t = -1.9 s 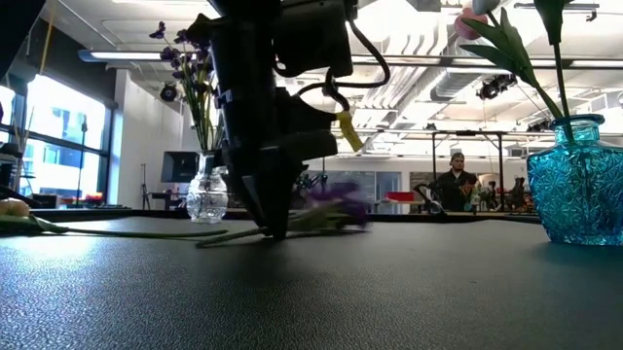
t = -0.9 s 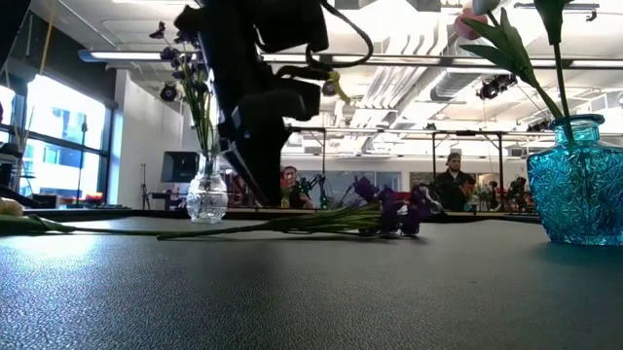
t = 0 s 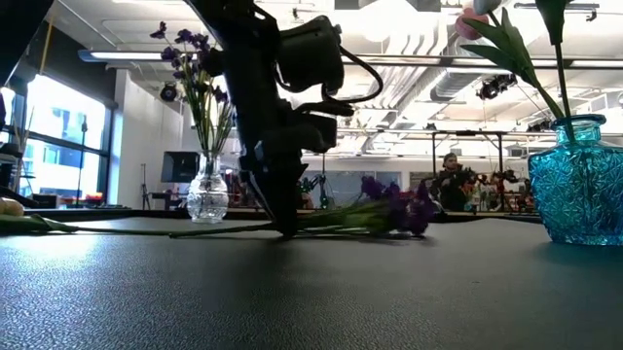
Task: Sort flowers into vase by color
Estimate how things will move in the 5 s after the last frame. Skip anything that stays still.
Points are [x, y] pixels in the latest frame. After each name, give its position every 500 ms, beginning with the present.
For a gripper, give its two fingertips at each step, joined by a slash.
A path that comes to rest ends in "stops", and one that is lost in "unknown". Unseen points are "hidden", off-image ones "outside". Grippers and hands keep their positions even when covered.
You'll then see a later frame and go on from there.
purple flower sprig: [327, 215] [328, 101] [256, 46] [246, 69] [245, 81] [244, 91] [240, 103] [239, 106] [239, 106] [236, 105] [234, 106]
left gripper: [286, 234]/[291, 236] [305, 122]/[311, 123] [253, 62]/[258, 64] [238, 79]/[242, 82] [238, 93]/[242, 96] [235, 107]/[238, 110] [224, 101]/[237, 103] [211, 57]/[226, 58] [213, 48]/[228, 49] [228, 68]/[238, 69] [232, 61]/[240, 55]

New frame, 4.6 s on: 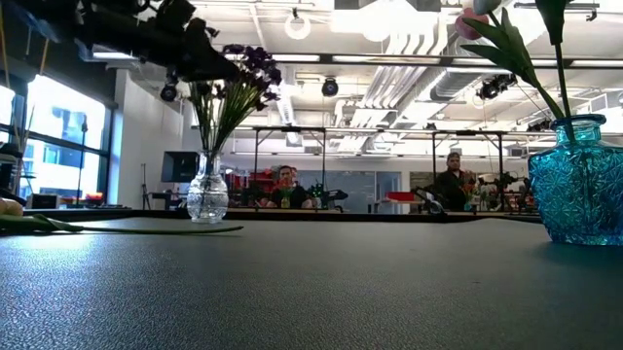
purple flower sprig: [236, 105] [233, 106] [231, 106] [229, 107] [229, 107] [229, 107] [229, 107] [229, 107] [228, 107] stops
left gripper: [232, 73]/[240, 74] [232, 58]/[240, 50] [232, 44]/[240, 27] [232, 29]/[239, 3] [220, 40]/[229, 18] [207, 50]/[219, 34] [186, 69]/[200, 57] [180, 91]/[196, 83] [193, 100]/[210, 92] [185, 93]/[199, 86] [178, 87]/[188, 80]

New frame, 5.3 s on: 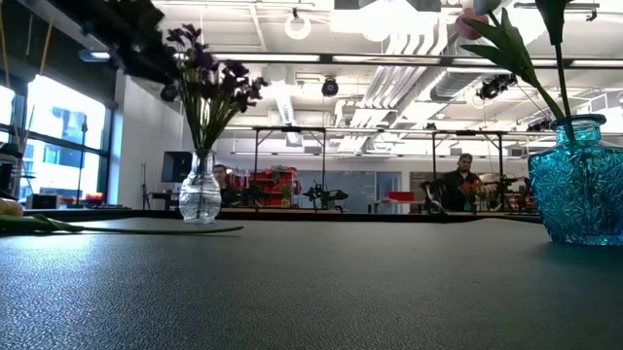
blue glass vase: [581, 185] [581, 185] [570, 182] [537, 189] [500, 198] [462, 207] [462, 207] [462, 207] [474, 207] [479, 207] [487, 206]
pink tulip: [522, 80] [522, 80] [500, 84] [437, 123] [366, 169] [294, 216] [294, 216] [294, 216] [297, 216] [299, 216] [303, 216]
blue and white tulip: [524, 66] [524, 66] [502, 72] [441, 115] [373, 166] [304, 217] stops
white tulip: [558, 60] [542, 60] [514, 65] [459, 108] [397, 160] [336, 213] [336, 213] [336, 213] [341, 213] [344, 213] [347, 212]
left gripper: [173, 84]/[181, 76] [168, 40]/[170, 22] [164, 25]/[166, 5] [163, 26]/[165, 7] [162, 28]/[164, 10] [161, 31]/[163, 14] [162, 32]/[163, 15] [162, 31]/[163, 13] [146, 0]/[151, 0] outside [262, 113]/[271, 102]
right gripper: outside [358, 8]/[362, 3] [250, 65]/[262, 80] [259, 91]/[268, 99] [304, 106]/[307, 100] [349, 121]/[347, 100] [393, 165]/[390, 159] [404, 193]/[400, 189] [422, 213]/[415, 206] [427, 213]/[416, 203] [437, 212]/[422, 199]

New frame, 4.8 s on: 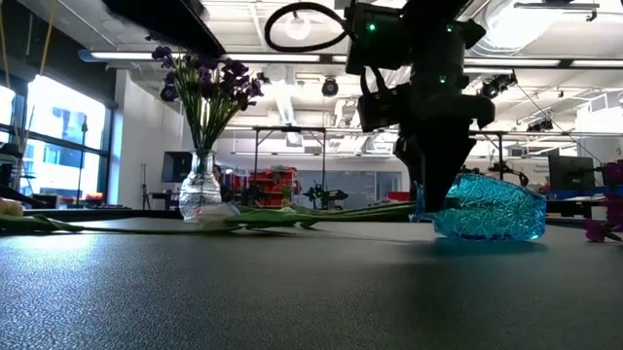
blue glass vase: [483, 206] [493, 206] [495, 206] [491, 205] [486, 205] [485, 204] [483, 204] [477, 204] [469, 203] [459, 202] [454, 201]
pink tulip: [302, 216] [306, 216] [307, 216] [305, 215] [304, 215] [298, 215] [284, 214] [271, 213] [264, 214] [261, 213] [258, 212]
blue and white tulip: [306, 217] [308, 217] [308, 217] [306, 216] [304, 216] [297, 217] [283, 217] [266, 217] [242, 215] [238, 214] [244, 213]
white tulip: [346, 212] [349, 212] [349, 212] [347, 211] [345, 210] [339, 212] [325, 212] [308, 210] [290, 211] [284, 209] [281, 207]
peach tulip: [92, 226] [92, 226] [92, 226] [92, 226] [92, 226] [92, 226] [89, 226] [82, 228] [68, 232] stops
left gripper: [216, 59]/[226, 53] [332, 193]/[338, 176] [348, 209]/[351, 188] [346, 213]/[352, 199] [347, 218]/[352, 207] [345, 229]/[350, 220] [344, 229]/[349, 222] [331, 216]/[340, 208] [285, 200]/[299, 192] [256, 172]/[273, 165] [242, 207]/[255, 195]
right gripper: [433, 213]/[419, 199] [443, 211]/[428, 198] [445, 210]/[430, 198] [438, 209]/[424, 197] [433, 207]/[419, 196] [431, 207]/[417, 195] [430, 206]/[416, 195] [426, 205]/[413, 194] [420, 203]/[409, 192] [410, 199]/[401, 188] [405, 198]/[396, 187]

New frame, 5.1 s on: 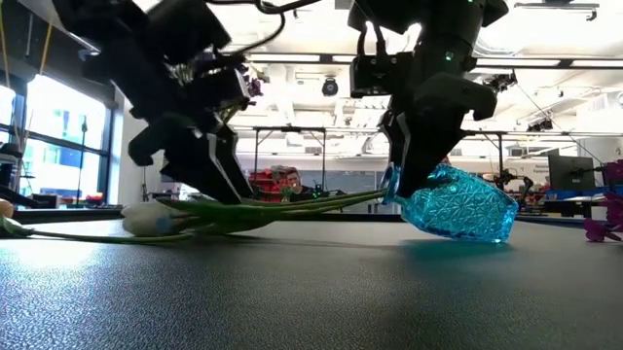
blue glass vase: [454, 201] [454, 201] [454, 201] [454, 201] [437, 191] [412, 171] [395, 169] [409, 183] stops
pink tulip: [258, 212] [252, 213] [250, 212] [260, 202] [270, 154] [307, 83] [309, 68] [335, 63] stops
blue and white tulip: [244, 213] [232, 215] [229, 214] [251, 204] [259, 144] [296, 64] [300, 49] [328, 49] [336, 51] stops
white tulip: [280, 207] [275, 209] [271, 208] [277, 200] [283, 147] [316, 55] [327, 47] [357, 46] [357, 39] [347, 23] [334, 9]
left gripper: [240, 212]/[253, 199] [226, 220]/[247, 214] [220, 220]/[245, 216] [243, 202]/[258, 197] [267, 146]/[277, 142] [307, 56]/[315, 52] [326, 60]/[335, 56] [358, 70]/[367, 66] [362, 58]/[371, 56] [339, 10]/[347, 7] outside
right gripper: [404, 197]/[395, 187] [404, 197]/[395, 187] [404, 197]/[396, 187] [406, 197]/[397, 187] [394, 177]/[388, 162] [385, 127]/[383, 116] [373, 124]/[378, 115] [395, 137]/[400, 129] stops

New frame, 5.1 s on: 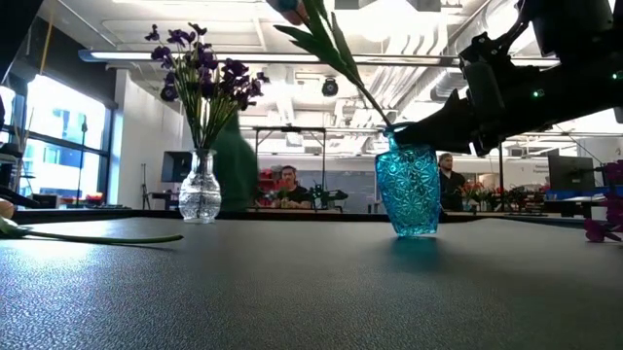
blue glass vase: [407, 183] [407, 183] [407, 183] [411, 178] [420, 166] [429, 153] [430, 144] [430, 134] [431, 124] [430, 119] [429, 119]
pink tulip: [338, 64] [338, 64] [344, 65] [352, 61] [364, 50] [375, 38] [381, 33] [389, 28] [396, 22] stops
blue and white tulip: [334, 55] [334, 55] [343, 56] [352, 52] [362, 40] [372, 28] [381, 24] [391, 20] [402, 16] stops
white tulip: [331, 5] [319, 5] [322, 20] [323, 60] [321, 137] [319, 214] [319, 220] stops
left gripper: outside outside outside outside outside [232, 0]/[239, 0] [279, 71]/[285, 66] [304, 130]/[314, 125] [329, 189]/[342, 184] [337, 221]/[344, 215] [340, 226]/[345, 220]
right gripper: [393, 137]/[399, 129] [393, 137]/[399, 129] [393, 137]/[399, 129] [397, 131]/[403, 123] [406, 117]/[411, 109] [415, 102]/[420, 94] [417, 92]/[422, 85] [419, 80]/[424, 73] [421, 68]/[426, 62] stops

